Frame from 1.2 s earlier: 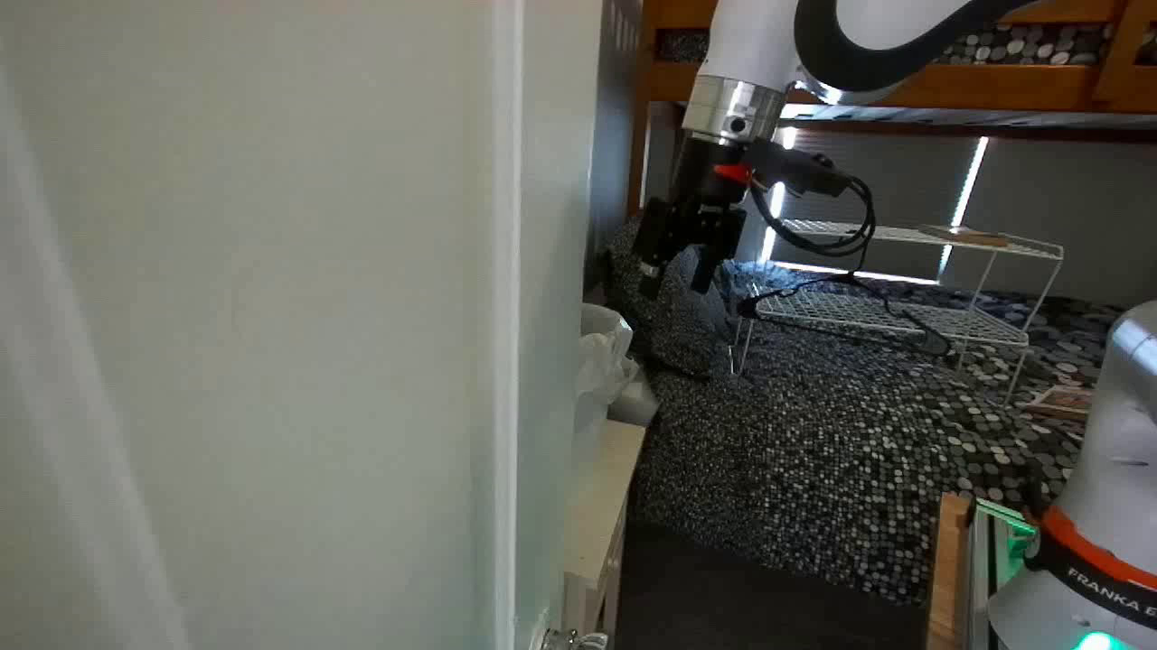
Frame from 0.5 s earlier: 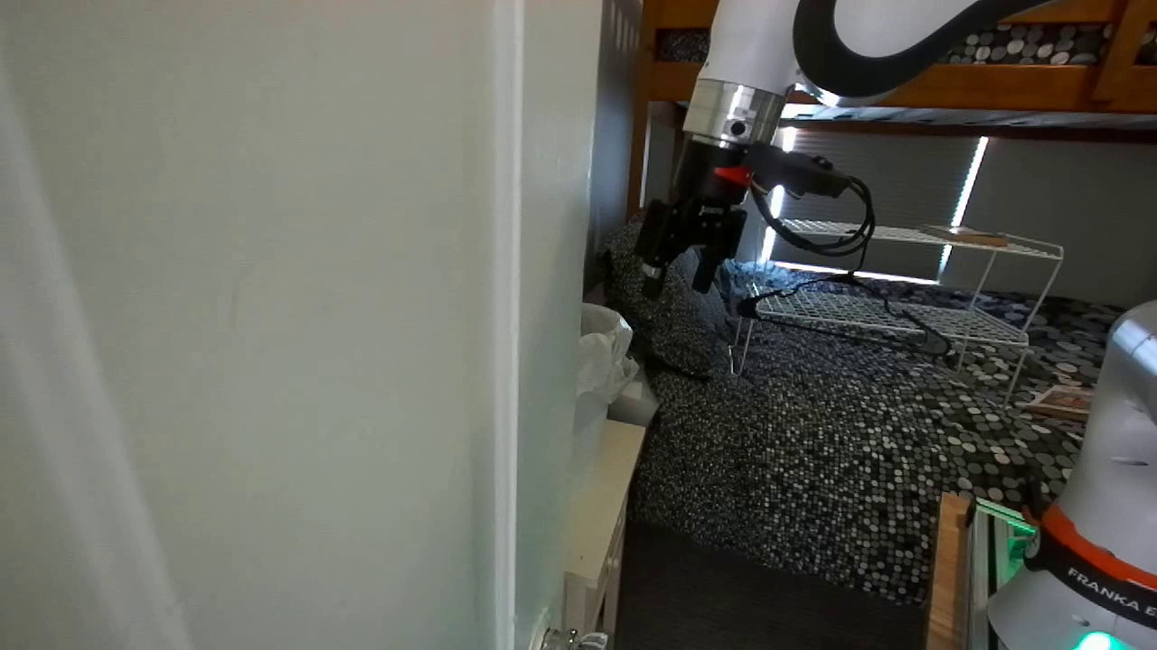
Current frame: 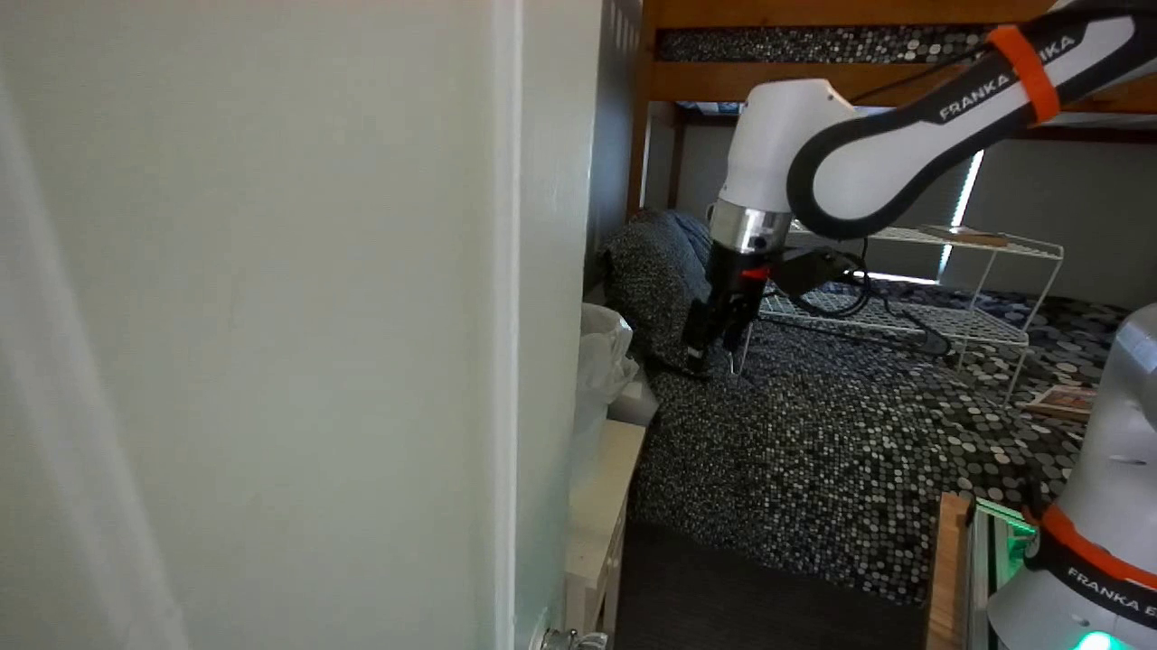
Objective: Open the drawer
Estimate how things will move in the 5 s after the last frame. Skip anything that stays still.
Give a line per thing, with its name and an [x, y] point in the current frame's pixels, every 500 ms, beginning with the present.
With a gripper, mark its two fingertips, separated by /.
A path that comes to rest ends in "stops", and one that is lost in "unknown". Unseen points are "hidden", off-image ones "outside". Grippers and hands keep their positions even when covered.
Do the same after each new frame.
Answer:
gripper: [727, 349]/[695, 367] [720, 402]/[703, 428] [710, 415]/[695, 442] [709, 422]/[698, 452] [703, 450]/[695, 483] [676, 484]/[666, 520] [654, 502]/[641, 539] [643, 496]/[630, 531] [630, 496]/[616, 531] [624, 505]/[611, 541] [616, 521]/[609, 539]

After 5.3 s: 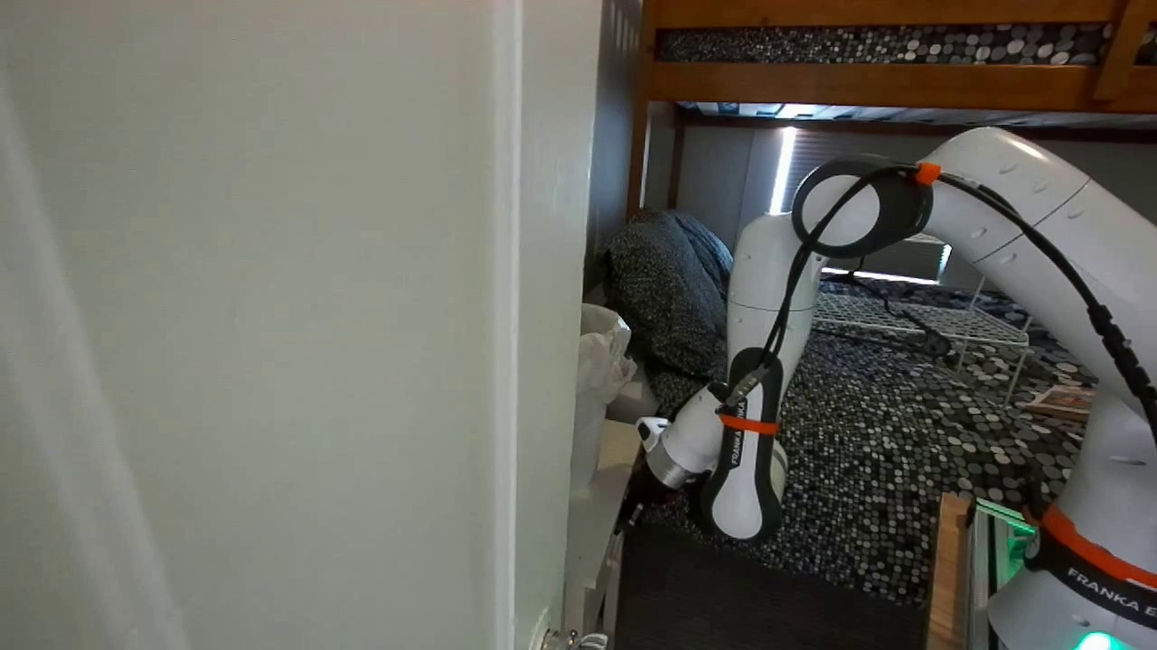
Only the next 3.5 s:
white drawer: [613, 534] [613, 534] [620, 536] [631, 537] [643, 542] stops
gripper: [615, 522]/[612, 530] [617, 521]/[614, 530] [636, 526]/[633, 534] [671, 537]/[669, 547] [697, 543]/[696, 553] [715, 535]/[711, 561] [722, 505]/[713, 541] [698, 455]/[678, 482]

